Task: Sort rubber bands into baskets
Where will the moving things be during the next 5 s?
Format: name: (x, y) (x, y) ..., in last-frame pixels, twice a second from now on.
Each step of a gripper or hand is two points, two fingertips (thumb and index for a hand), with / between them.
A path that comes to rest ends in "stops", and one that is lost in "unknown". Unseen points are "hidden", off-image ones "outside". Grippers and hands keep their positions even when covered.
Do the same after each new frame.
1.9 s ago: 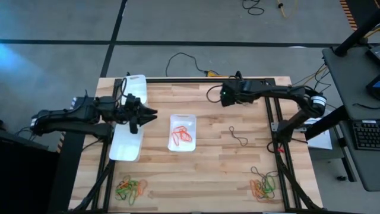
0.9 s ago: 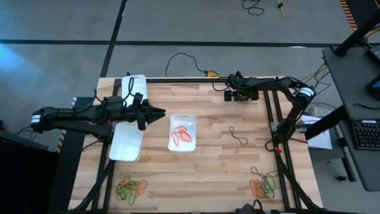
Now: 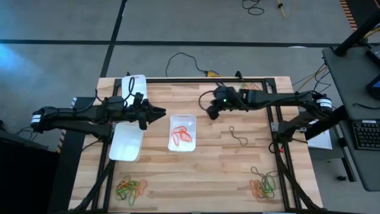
orange rubber band: hidden (186, 137) (178, 135) stops
robot's left gripper: (166, 110)/(167, 113) (167, 110)/(167, 113) (164, 117)/(161, 121) (161, 118)/(159, 123) (160, 115)/(157, 120) (164, 109)/(163, 113) (177, 105)/(178, 109) (180, 106)/(181, 110) (175, 108)/(176, 112) (173, 106)/(173, 111) (172, 107)/(172, 113)
robot's right gripper: (210, 103)/(210, 103) (188, 136)/(188, 136) (178, 139)/(178, 138) (182, 138)/(184, 133) (223, 103)/(228, 97) (245, 93)/(250, 89) (246, 88)/(250, 85) (245, 91)/(247, 89) (247, 88)/(247, 88) (233, 104)/(233, 104) (230, 124)/(230, 124)

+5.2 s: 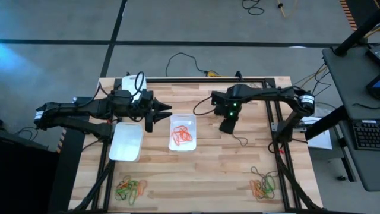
robot's left gripper: (172, 108)/(172, 113) (172, 108)/(172, 113) (187, 115)/(188, 121) (215, 113)/(216, 120) (227, 125)/(228, 131) (228, 129)/(230, 135) (227, 130)/(228, 135) (229, 130)/(231, 134) (229, 131)/(230, 131) (234, 127)/(234, 127) (238, 118)/(238, 118)
robot's right gripper: (228, 127)/(228, 127) (231, 125)/(231, 125) (230, 123)/(230, 123) (235, 122)/(235, 122) (236, 127)/(236, 127) (235, 132)/(235, 132) (238, 135)/(238, 135) (239, 135)/(239, 135) (239, 135)/(239, 135) (241, 137)/(241, 137) (238, 135)/(238, 135)

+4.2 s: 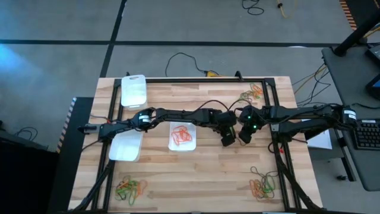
robot's left gripper: (231, 129)/(231, 129) (234, 129)/(234, 129) (233, 119)/(233, 119) (226, 127)/(226, 127) (221, 133)/(222, 135) (216, 116)/(219, 124) (186, 113)/(190, 120) (165, 115)/(168, 121) (159, 114)/(162, 121) (158, 114)/(161, 121) (155, 112)/(157, 118)
robot's right gripper: (240, 136)/(240, 136) (241, 137)/(241, 137) (237, 134)/(237, 134) (244, 123)/(244, 123) (241, 121)/(241, 121) (241, 121)/(241, 121) (218, 118)/(218, 118) (195, 126)/(195, 126) (184, 130)/(184, 130) (184, 132)/(184, 131) (184, 124)/(187, 119)

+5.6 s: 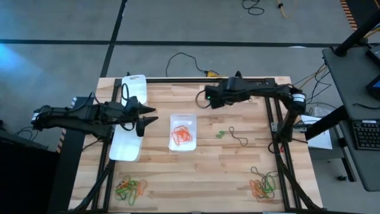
tangle of green and orange rubber bands: (250, 93) (250, 93) (250, 93) (250, 93) (248, 95) (246, 96) (236, 105) (226, 114) (217, 121) stops
robot's left gripper: (156, 110)/(159, 117) (160, 107)/(163, 114) (163, 94)/(168, 99) (166, 96)/(170, 101) (166, 96)/(171, 101) (166, 100)/(170, 105) (160, 98)/(164, 104) stops
robot's right gripper: (226, 101)/(234, 99) (243, 93)/(250, 96) (251, 90)/(257, 95) (254, 86)/(258, 96) (254, 90)/(257, 97) (250, 98)/(251, 98) (228, 108)/(228, 108) (216, 122)/(217, 122) (211, 115)/(217, 114) (210, 116)/(215, 113) (211, 117)/(212, 116)

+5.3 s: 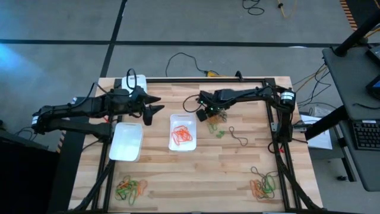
orange rubber band: (210, 117) (199, 104) (198, 105) (198, 105) (198, 105) (198, 105) (198, 105) (198, 105) (198, 105) hidden hidden
hand on the left: outside outside outside outside outside (167, 206)/(158, 202) (173, 202)/(162, 195) (173, 201)/(163, 192) (170, 203)/(160, 197) outside outside
robot's left gripper: (161, 99)/(164, 105) (159, 94)/(163, 100) (167, 97)/(170, 102) (185, 96)/(185, 103) (192, 94)/(192, 100) (191, 98)/(190, 103) (192, 96)/(190, 101) (193, 97)/(191, 100) (192, 98)/(191, 100) (197, 100)/(196, 102) (202, 101)/(202, 103)
robot's right gripper: (208, 113)/(208, 113) (194, 103)/(194, 103) (199, 99)/(205, 95) (213, 95)/(221, 91) (222, 105)/(229, 102) (224, 108)/(231, 104) stops

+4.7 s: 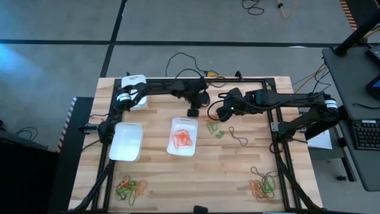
robot's left gripper: (202, 102)/(201, 105) (203, 98)/(204, 101) (200, 101)/(201, 104) (207, 101)/(208, 104) (200, 103)/(201, 105) (198, 105)/(199, 108) (196, 105)/(196, 105) (188, 106)/(188, 106) (187, 109)/(187, 112) (192, 102)/(192, 109) (193, 102)/(193, 107)
robot's right gripper: (223, 110)/(231, 106) (223, 110)/(231, 106) (227, 102)/(235, 98) (234, 95)/(242, 91) (233, 96)/(240, 93) (229, 102)/(237, 100) (225, 104)/(233, 102) (222, 106)/(230, 102) (217, 123)/(225, 118) (217, 125)/(225, 120) (217, 121)/(225, 117)

